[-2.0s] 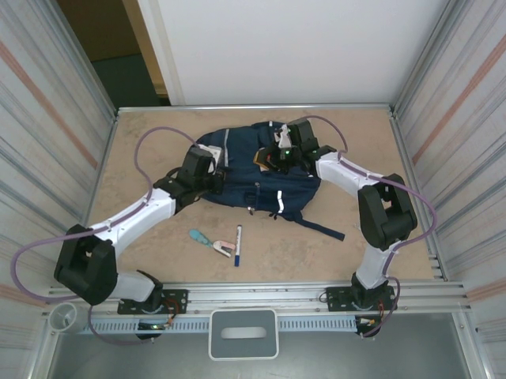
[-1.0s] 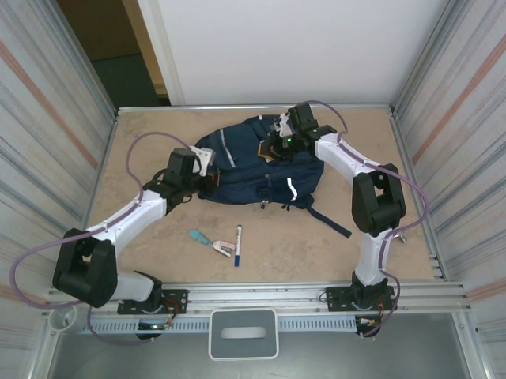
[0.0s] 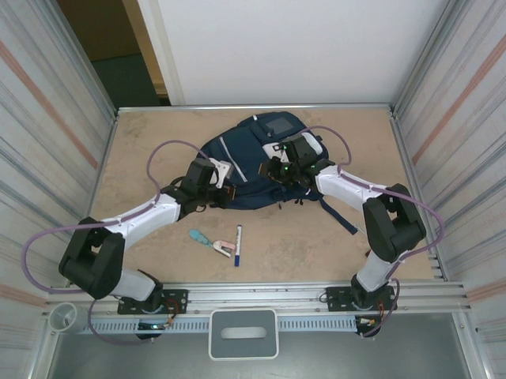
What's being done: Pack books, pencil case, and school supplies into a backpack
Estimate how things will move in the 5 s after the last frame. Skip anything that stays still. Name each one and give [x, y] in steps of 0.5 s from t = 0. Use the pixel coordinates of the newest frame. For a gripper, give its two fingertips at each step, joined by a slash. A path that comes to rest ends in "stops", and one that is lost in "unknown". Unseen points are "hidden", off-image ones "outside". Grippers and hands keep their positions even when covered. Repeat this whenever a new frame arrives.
navy backpack: [263, 162] [264, 164] [261, 164] [247, 161] [247, 160] [249, 161] [253, 164] [255, 164] stops
left gripper: [235, 190]/[233, 195] [226, 188]/[225, 193] [221, 187]/[220, 192] [228, 189]/[226, 194] [240, 189]/[237, 194] [238, 189]/[236, 193] [228, 188]/[226, 192] [235, 191]/[233, 195] [239, 193]/[236, 198] [242, 196]/[240, 201] [236, 198]/[233, 207]
right gripper: [262, 165]/[259, 174] [268, 167]/[267, 174] [264, 161]/[264, 167] [261, 151]/[261, 158] [265, 161]/[264, 169] [269, 166]/[269, 174] [279, 165]/[278, 170] [281, 160]/[281, 166] [288, 173]/[288, 178] [295, 185]/[295, 191] [291, 188]/[290, 195]

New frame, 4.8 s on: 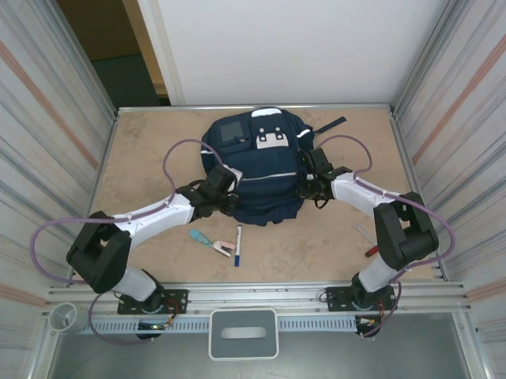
left gripper: [236, 197]/[233, 207] [235, 198]/[232, 207] [232, 198]/[229, 204] [239, 198]/[237, 203] [249, 201]/[247, 206] [244, 197]/[241, 204] [235, 191]/[231, 200] [230, 186]/[225, 197] [249, 202]/[242, 212] [279, 197]/[273, 205] [280, 186]/[277, 191]
right gripper: [297, 188]/[297, 193] [281, 189]/[279, 197] [291, 189]/[290, 195] [302, 172]/[301, 177] [296, 178]/[294, 186] [299, 183]/[298, 191] [306, 186]/[305, 192] [310, 188]/[310, 193] [307, 188]/[307, 193] [300, 187]/[299, 194] [303, 190]/[301, 200]

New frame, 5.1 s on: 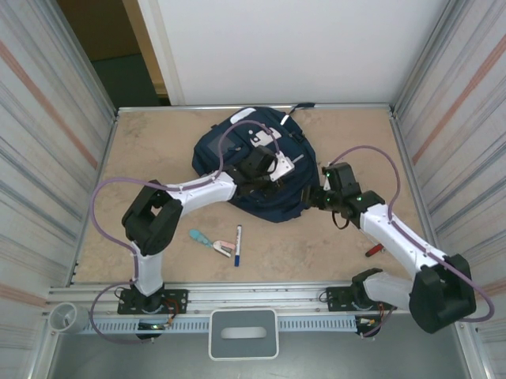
white marker with blue cap: [238, 246] [238, 246] [238, 246] [252, 243] [283, 205] [289, 169] [265, 160] stops
pink and white stapler: [224, 248] [224, 248] [222, 248] [221, 249] [221, 249] [221, 249] [221, 249] [221, 249] [222, 248] [250, 231] [298, 161]
left gripper: [279, 184]/[276, 188] [273, 167]/[270, 171] [273, 165]/[270, 169] [273, 165]/[270, 169] [272, 163]/[270, 167] [270, 147]/[269, 151] stops
right gripper: [304, 191]/[302, 201] [249, 237]/[256, 249] [230, 244]/[240, 249] [247, 245]/[252, 243] [281, 197]/[280, 203] [291, 159]/[288, 164] [268, 166]/[265, 175] [225, 235]/[231, 247] [222, 243]/[226, 253] [247, 229]/[249, 238] [298, 154]/[293, 165]

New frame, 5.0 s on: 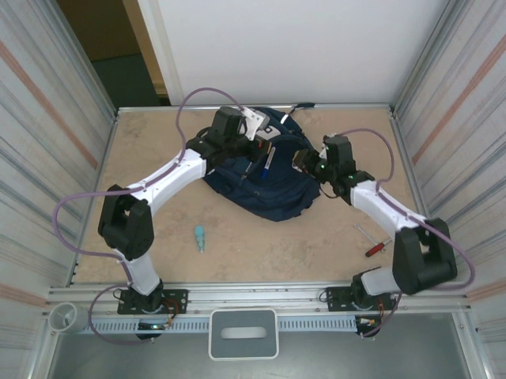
pink and white stapler: [298, 161] [283, 155] [277, 153] [277, 152] [277, 152] [277, 152] [277, 152] [277, 152] hidden hidden hidden
teal highlighter: [199, 238] [199, 238] [199, 238] hidden hidden hidden hidden [266, 165] hidden hidden hidden
left gripper: [270, 145]/[269, 149] [270, 146]/[269, 150] [270, 146]/[269, 150] [270, 146]/[269, 150] [270, 146]/[269, 150] [270, 146]/[269, 150] [270, 147]/[269, 150] [270, 147]/[269, 151] [281, 161]/[278, 169] [255, 156]/[253, 166] [253, 169]/[252, 178]
right gripper: [298, 154]/[293, 165] [287, 149]/[282, 162] [232, 208]/[236, 221] [208, 242]/[216, 251] [219, 237]/[224, 243] [234, 218]/[237, 223] [252, 190]/[252, 195] [270, 162]/[267, 167] [304, 158]/[299, 168] [285, 171]/[282, 181] [285, 169]/[283, 178]

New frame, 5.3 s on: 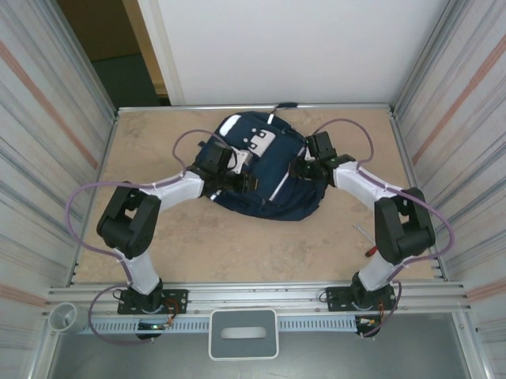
navy backpack: [264, 167] [260, 171] [260, 171] [260, 171] [259, 171] [256, 171] [254, 172] [251, 174] [249, 175] [248, 177] [246, 181]
left gripper: [257, 181]/[255, 188] [258, 185]/[258, 189] [257, 182]/[257, 187] [256, 182]/[256, 186] [254, 182]/[254, 187] [251, 182]/[251, 187] [260, 189]/[259, 193] [268, 195]/[267, 199] [266, 198]/[264, 202] [256, 198]/[255, 203] [249, 198]/[247, 203]
right gripper: [290, 166]/[289, 173] [283, 172]/[282, 184] [269, 202]/[269, 212] [265, 206]/[266, 214] [270, 205]/[270, 211] [277, 204]/[277, 209] [278, 200]/[278, 205] [279, 196]/[279, 201] [283, 189]/[283, 195] [283, 184]/[283, 190] [273, 186]/[274, 191]

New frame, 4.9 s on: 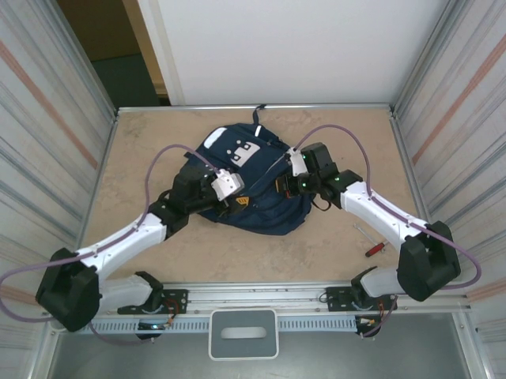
navy backpack: [248, 179] [238, 186] [233, 187] [229, 189] [227, 195] [227, 201] [227, 201] [226, 201] [226, 201] [223, 199] [220, 196]
left gripper: [248, 199]/[247, 204] [251, 195]/[249, 199] [239, 195]/[236, 201] [245, 196]/[242, 203] [244, 194]/[239, 202] [239, 201]/[231, 211] [239, 201]/[231, 211] [238, 200]/[230, 210] [238, 200]/[229, 210] [237, 204]/[230, 214] [235, 210]/[230, 219]
right gripper: [277, 183]/[277, 189] [259, 195]/[260, 201] [272, 182]/[273, 188] [265, 183]/[266, 189] [263, 179]/[265, 186] [267, 168]/[267, 175] [261, 179]/[260, 184] [257, 180]/[256, 184] [257, 179]/[256, 183] [259, 178]/[258, 185] [260, 178]/[260, 187]

